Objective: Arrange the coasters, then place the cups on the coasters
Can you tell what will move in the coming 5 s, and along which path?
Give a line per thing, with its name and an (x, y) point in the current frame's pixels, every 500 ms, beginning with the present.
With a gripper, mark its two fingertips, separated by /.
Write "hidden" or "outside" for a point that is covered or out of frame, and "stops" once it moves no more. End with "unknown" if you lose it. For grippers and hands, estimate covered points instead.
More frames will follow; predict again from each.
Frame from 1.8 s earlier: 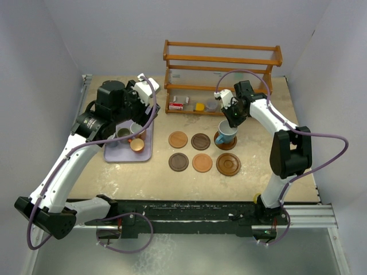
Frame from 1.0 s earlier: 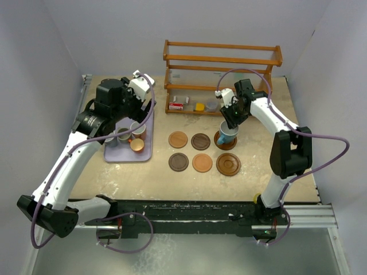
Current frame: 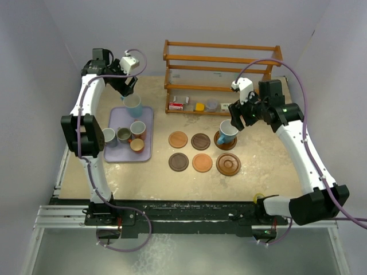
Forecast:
light blue mug: (134, 106) (134, 106) (135, 106) (135, 106) (130, 95) (149, 91) (166, 96) (182, 102) (187, 105) (194, 108) (210, 124)
robot's left gripper: (122, 81)/(133, 92) (128, 92)/(134, 101) (136, 96)/(137, 99) (136, 98)/(136, 99) (126, 93)/(127, 94) (138, 83)/(140, 84) (167, 97)/(168, 97) (174, 98)/(176, 98) (179, 98)/(181, 98) (178, 98)/(184, 100) (156, 93)/(169, 103)
robot's right gripper: (232, 122)/(245, 113) (231, 132)/(242, 123) (230, 133)/(241, 125) (230, 133)/(240, 125) (222, 118)/(232, 110) (198, 100)/(209, 91) (189, 95)/(201, 88) (189, 96)/(199, 91) (193, 100)/(195, 99) (197, 102)/(198, 102) (219, 122)/(221, 121)

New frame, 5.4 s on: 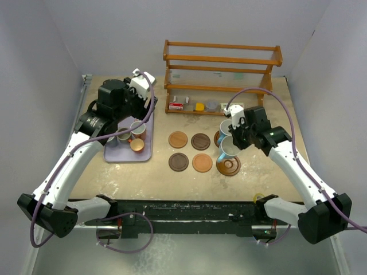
light blue mug: (231, 148) (229, 156) stops
pink mug: (138, 130) (138, 130) (138, 130) (138, 130) (138, 130) (138, 130) (138, 130) (138, 130) (139, 130) (141, 130) (146, 128)
robot's left gripper: (139, 96)/(154, 107) (132, 96)/(148, 108) (132, 97)/(148, 108) (132, 97)/(148, 108) (132, 97)/(148, 108) (132, 104)/(148, 116) (125, 109)/(140, 120) (129, 109)/(138, 121) (138, 117)/(140, 125) (144, 124)/(144, 126) (143, 122)/(144, 123)
robot's right gripper: (234, 142)/(235, 141) (233, 150)/(234, 150) (234, 151)/(235, 150) (234, 153)/(235, 152) (234, 153)/(236, 152) (233, 155)/(238, 151) (230, 143)/(241, 134) (227, 145)/(239, 134) stops

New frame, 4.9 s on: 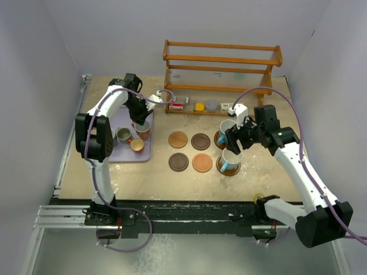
pink mug: (142, 130) (159, 121) (177, 114) (186, 121) (194, 128) (199, 133) stops
robot's left gripper: (144, 123)/(144, 124) (144, 107)/(145, 108) (168, 109)/(169, 109) (189, 121)/(190, 122) (194, 127)/(195, 128) (193, 130)/(195, 131) (194, 131)/(195, 132) (195, 132)/(197, 132) stops
robot's right gripper: (227, 147)/(239, 136) (229, 146)/(241, 136) (236, 141)/(249, 132) (239, 139)/(254, 131) stops

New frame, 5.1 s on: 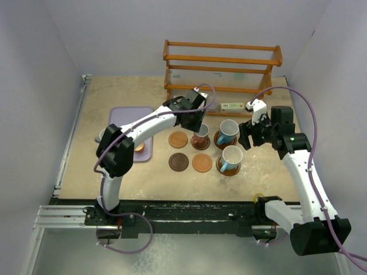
grey mug: (108, 137) (108, 137) (108, 137) (108, 137) (108, 137) (108, 137) (107, 139) (103, 137) (136, 138) (175, 146) (197, 151)
robot's left gripper: (193, 129)/(199, 131) (176, 117)/(184, 124) (116, 111)/(127, 120) (100, 120)/(109, 131) (103, 121)/(107, 131) (107, 127)/(109, 134) (109, 131)/(110, 132) (105, 133)/(105, 134) (124, 131)/(124, 132) (164, 135)/(164, 137) (190, 145)/(190, 146)
robot's right gripper: (239, 140)/(253, 132) (240, 140)/(254, 131) (239, 140)/(254, 131) (239, 141)/(253, 131) (238, 141)/(252, 131) (238, 141)/(252, 132) (238, 141)/(252, 131) (238, 141)/(252, 131) (238, 141)/(253, 131) (240, 140)/(255, 131) (245, 138)/(261, 130)

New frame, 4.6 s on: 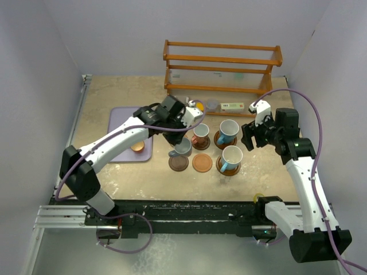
grey mug: (182, 147) (199, 152) (202, 155) (201, 156) stops
robot's left gripper: (180, 141)/(181, 142) (197, 147)/(198, 148) (200, 150)/(200, 151) (198, 152)/(199, 153) (198, 152)/(199, 153) (198, 153)/(200, 155) (197, 147)/(203, 153) (184, 127)/(194, 140) (148, 119)/(161, 134) (132, 122)/(140, 138) (140, 130)/(140, 143)

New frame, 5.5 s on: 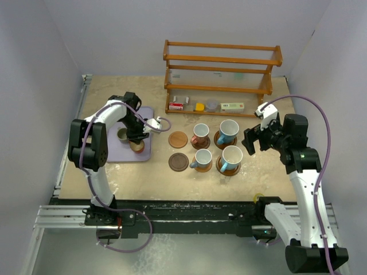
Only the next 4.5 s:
small orange cup: (137, 146) (139, 146) (152, 140) (166, 131) (172, 131) (174, 133) (177, 135) stops
robot's left gripper: (141, 139)/(140, 144) (143, 143)/(143, 144) (149, 140)/(149, 141) (167, 127)/(167, 128) (173, 132)/(174, 133) (173, 131)/(174, 132) (174, 133)/(175, 134) (172, 135)/(175, 136) (165, 122)/(173, 128) (135, 114)/(147, 122)

